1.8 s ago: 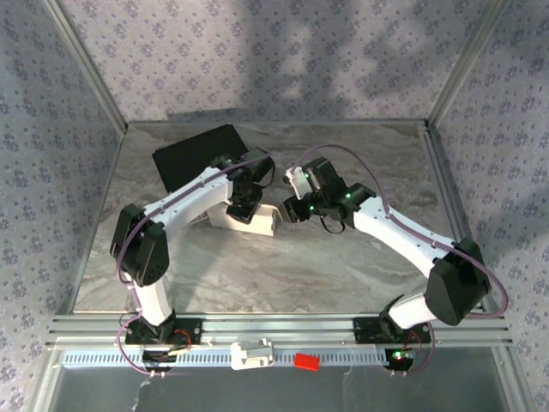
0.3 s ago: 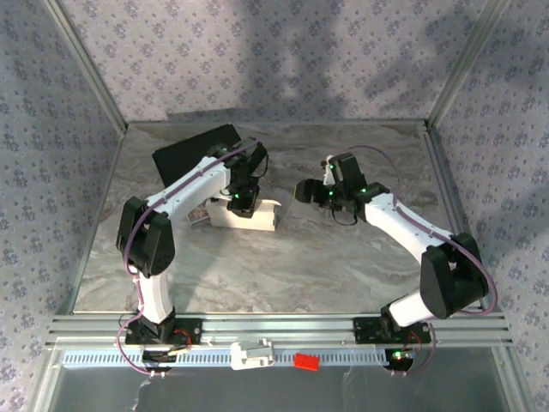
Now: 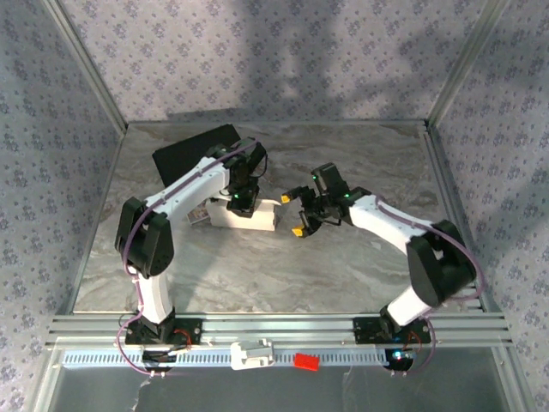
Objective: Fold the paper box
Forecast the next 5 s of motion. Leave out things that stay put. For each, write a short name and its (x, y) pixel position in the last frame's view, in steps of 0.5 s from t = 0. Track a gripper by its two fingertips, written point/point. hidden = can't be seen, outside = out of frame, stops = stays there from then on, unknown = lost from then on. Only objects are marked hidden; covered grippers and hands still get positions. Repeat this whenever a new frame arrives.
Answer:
cardboard box: (244, 215) (244, 215) (245, 211) (262, 210) (273, 210) (273, 214) (266, 217) (264, 216) stops
robot's left gripper: (249, 214)/(251, 205) (249, 214)/(250, 206) (249, 215)/(253, 198) (234, 215)/(239, 194) (244, 215)/(249, 197) (244, 217)/(245, 209) (235, 222)/(236, 214) stops
robot's right gripper: (284, 203)/(294, 227) (270, 198)/(273, 221) (273, 204)/(274, 215) (291, 205)/(292, 214) (301, 207)/(301, 217) (316, 177)/(325, 196) (305, 206)/(318, 201) (297, 204)/(308, 195) (298, 200)/(301, 197) (296, 200)/(297, 199) (295, 202)/(295, 202)

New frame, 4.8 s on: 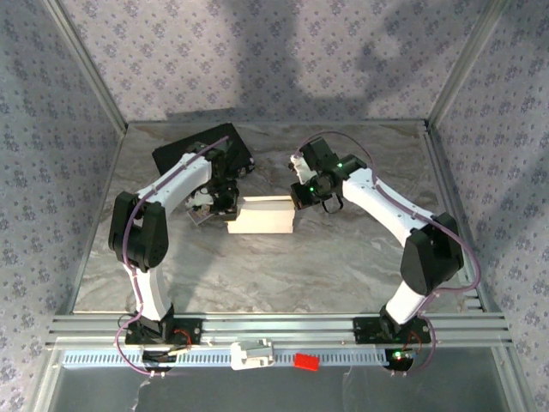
robot's left gripper: (234, 219)/(235, 212) (234, 220)/(234, 213) (234, 220)/(234, 213) (234, 220)/(235, 213) (234, 220)/(235, 213) (232, 223)/(236, 204) (226, 216)/(234, 194) (209, 195)/(220, 191) (212, 201)/(222, 204) (214, 199)/(223, 202) (217, 198)/(222, 200)

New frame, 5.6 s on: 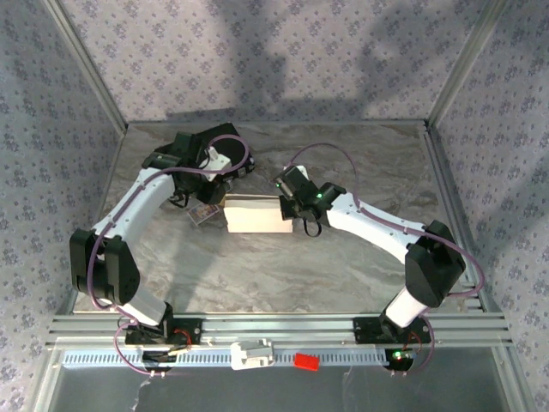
robot's left gripper: (215, 192)/(221, 196) (217, 196)/(222, 200) (220, 198)/(222, 200) (222, 199)/(223, 199) (221, 204)/(222, 204) (223, 207)/(224, 207) (225, 208)/(226, 208) (227, 209)/(228, 209) (228, 212)/(228, 212) (226, 219)/(227, 218) (232, 225)/(232, 225)

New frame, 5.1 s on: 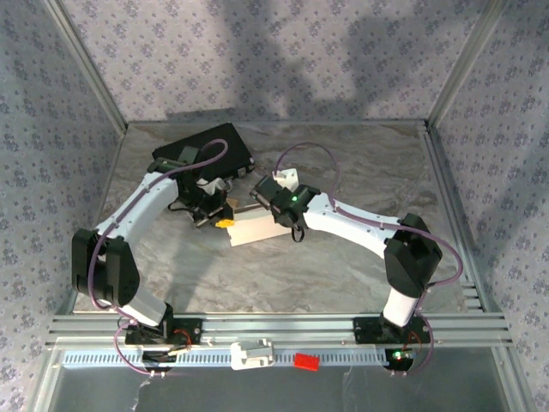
robot's left gripper: (233, 224)/(233, 224) (220, 201)/(234, 199) (224, 207)/(237, 218) (225, 203)/(236, 224) (224, 196)/(233, 216) (220, 191)/(230, 213) (231, 195)/(236, 210) (233, 205)/(237, 217) (239, 210)/(242, 222) stops
robot's right gripper: (293, 205)/(294, 205) (293, 205)/(293, 205) (292, 205)/(292, 205) (291, 205)/(292, 205) (290, 205)/(291, 205) (289, 205)/(290, 205) (290, 204)/(290, 204) (291, 204)/(291, 204) (292, 209)/(303, 212) (311, 187)/(321, 200) (307, 191)/(317, 190)

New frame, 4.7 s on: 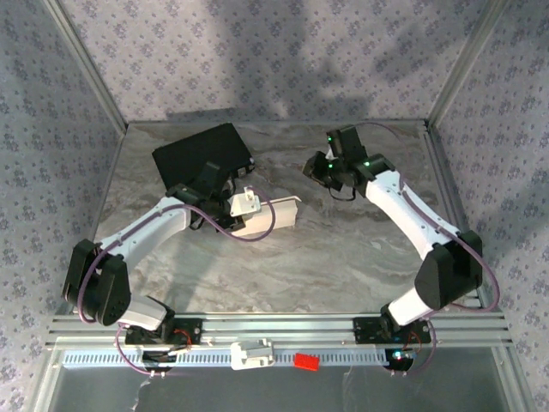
robot's left gripper: (240, 212)/(243, 223) (242, 210)/(245, 221) (242, 209)/(245, 220) (242, 209)/(244, 220) (242, 208)/(244, 219) (241, 207)/(244, 218) (241, 207)/(243, 217) (241, 203)/(244, 213) (239, 198)/(246, 213) (249, 196)/(253, 208) (253, 200)/(255, 208)
robot's right gripper: (307, 172)/(312, 175) (309, 178)/(319, 178) (296, 200)/(305, 193) (297, 198)/(301, 195) (299, 194)/(299, 193) (297, 193)/(297, 192) (295, 193)/(295, 193) (299, 195)/(299, 195) (293, 194)/(293, 194) stops

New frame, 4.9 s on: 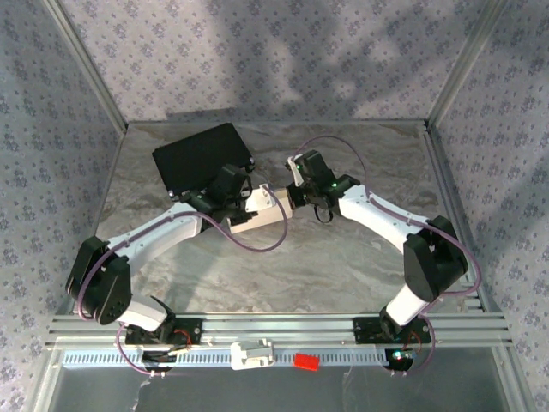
robot's left gripper: (252, 199)/(255, 208) (255, 200)/(257, 208) (258, 199)/(260, 207) (259, 198)/(261, 207) (260, 197)/(261, 206) (254, 194)/(260, 211) (228, 186)/(242, 197) (222, 208)/(234, 216) (227, 210)/(234, 216) (232, 211)/(234, 213) (235, 211)/(237, 211)
robot's right gripper: (292, 193)/(293, 193) (292, 200)/(301, 201) (296, 179)/(309, 198) (291, 182)/(299, 202) (287, 195)/(295, 209) (290, 197)/(296, 208) stops

